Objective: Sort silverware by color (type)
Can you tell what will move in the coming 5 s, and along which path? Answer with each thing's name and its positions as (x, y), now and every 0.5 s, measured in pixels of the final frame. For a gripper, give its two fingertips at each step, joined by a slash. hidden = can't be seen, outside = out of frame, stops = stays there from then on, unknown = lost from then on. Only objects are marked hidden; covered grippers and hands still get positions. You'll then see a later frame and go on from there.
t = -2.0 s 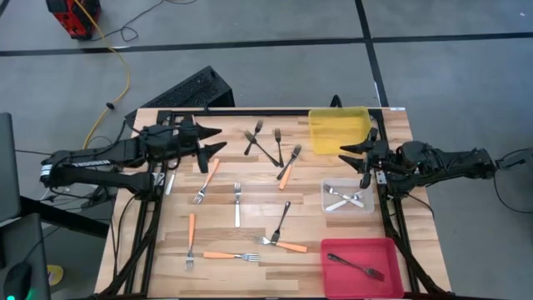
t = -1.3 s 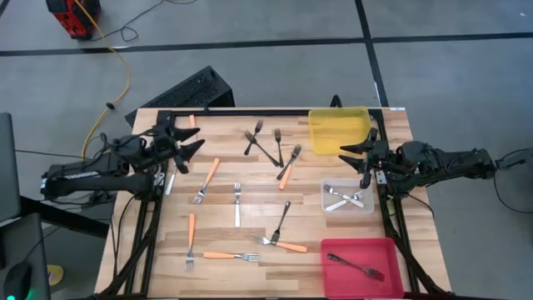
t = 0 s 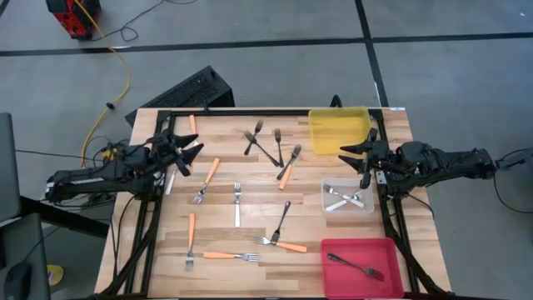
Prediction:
robot's left gripper: (199, 135)/(203, 143) (200, 137)/(205, 145) (204, 141)/(207, 148) (204, 141)/(208, 149) (205, 142)/(208, 149) (205, 142)/(209, 150) (205, 143)/(209, 150) (205, 143)/(209, 149) (205, 145)/(209, 151) (203, 141)/(208, 147) (203, 141)/(208, 148)

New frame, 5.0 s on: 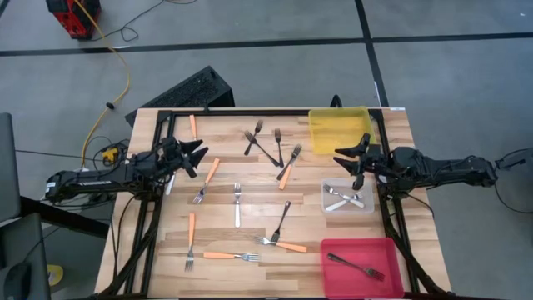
robot's left gripper: (203, 141)/(208, 148) (203, 142)/(208, 148) (204, 145)/(209, 151) (204, 146)/(209, 152) (202, 145)/(208, 150) (200, 147)/(206, 152) (194, 142)/(202, 146) (190, 142)/(198, 145) (187, 142)/(196, 144) (201, 154)/(208, 161) (202, 154)/(209, 161)
robot's right gripper: (333, 158)/(335, 151) (332, 157)/(333, 150) (347, 151)/(349, 144) (349, 158)/(349, 150) stops

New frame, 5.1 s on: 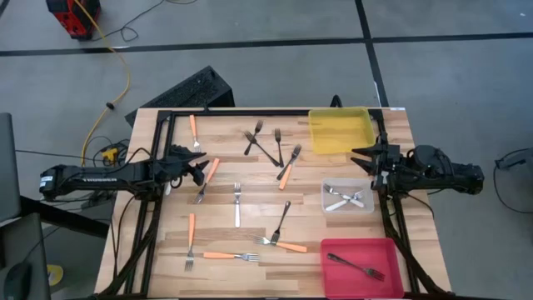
robot's left gripper: (202, 154)/(209, 161) (202, 155)/(209, 162) (202, 155)/(210, 163) (202, 155)/(210, 163) (200, 155)/(208, 163) (198, 154)/(207, 161) (201, 157)/(210, 165) (205, 157)/(213, 165) (206, 162)/(215, 170) (206, 167)/(215, 174) (209, 172)/(212, 175)

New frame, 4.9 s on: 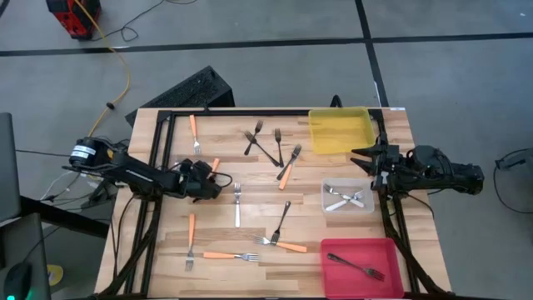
orange-handled fork: (207, 182) (209, 180) (216, 177) (226, 174) (233, 169) (236, 165) (236, 166) (236, 170) (239, 168) (242, 167) (249, 168)
robot's left gripper: (208, 171)/(213, 175) (211, 173)/(212, 174) (223, 169)/(224, 170) (233, 166)/(234, 168) (240, 163)/(241, 165) (243, 159)/(244, 161) (243, 161)/(243, 163) (243, 165)/(243, 167) (240, 164)/(241, 167) (249, 161)/(249, 164) (260, 162)/(260, 165)
robot's right gripper: (350, 159)/(351, 151) (350, 159)/(351, 151) (350, 159)/(351, 151) (350, 159)/(351, 151) (350, 159)/(351, 151) (350, 159)/(351, 151) (350, 159)/(351, 151) (349, 159)/(351, 151) (343, 154)/(344, 148) (326, 155)/(329, 145) (304, 155)/(308, 142)

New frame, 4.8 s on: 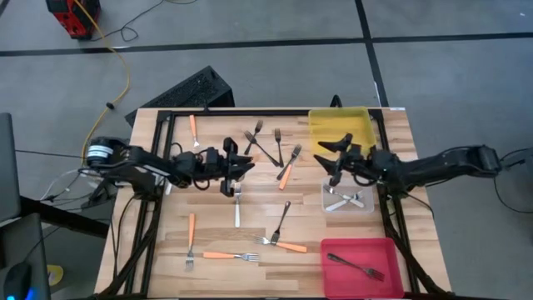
orange-handled fork: (247, 167) (254, 169) (257, 169) (257, 169) (257, 168) (257, 167) (257, 167) (258, 167) (260, 168) (265, 165) (283, 143)
robot's left gripper: (255, 161)/(255, 163) (262, 164)/(262, 166) (263, 165)/(263, 167) (263, 163)/(263, 165) (263, 163)/(263, 165) (263, 163)/(263, 166) (264, 159)/(264, 169) (264, 159)/(265, 172) (265, 160)/(266, 175) (258, 156)/(262, 171) (249, 149)/(255, 163)
robot's right gripper: (313, 155)/(318, 143) (281, 159)/(284, 146) (265, 168)/(266, 152) (262, 169)/(262, 151) (262, 166)/(262, 156) (262, 162)/(262, 158) (262, 161)/(262, 157) (262, 161)/(262, 156) (263, 162)/(263, 157) (266, 159)/(267, 155) (284, 132)/(287, 128)

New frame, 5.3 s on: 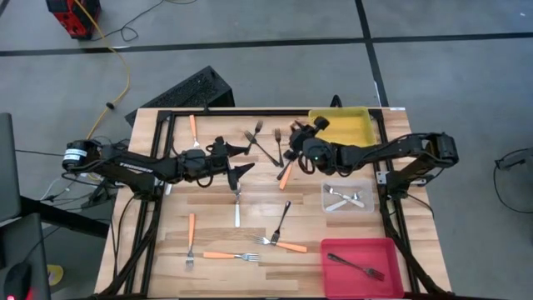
orange-handled fork: (297, 133) (317, 133) (337, 133) (335, 138) stops
robot's left gripper: (249, 149)/(255, 163) (249, 149)/(254, 163) (248, 151)/(254, 164) (247, 149)/(254, 163) (247, 148)/(253, 162) (247, 148)/(253, 162) (247, 148)/(253, 162) (248, 150)/(254, 164) (250, 154)/(254, 167) (252, 160)/(255, 174) (252, 165)/(254, 179)
robot's right gripper: (292, 125)/(295, 122) (323, 113)/(326, 111) (334, 119)/(337, 116) (335, 123)/(337, 120) (335, 125)/(337, 122) (333, 128)/(336, 125) (329, 132)/(333, 127) (326, 134)/(332, 127) (317, 129)/(323, 121) (293, 162)/(294, 152) (289, 203)/(287, 192)

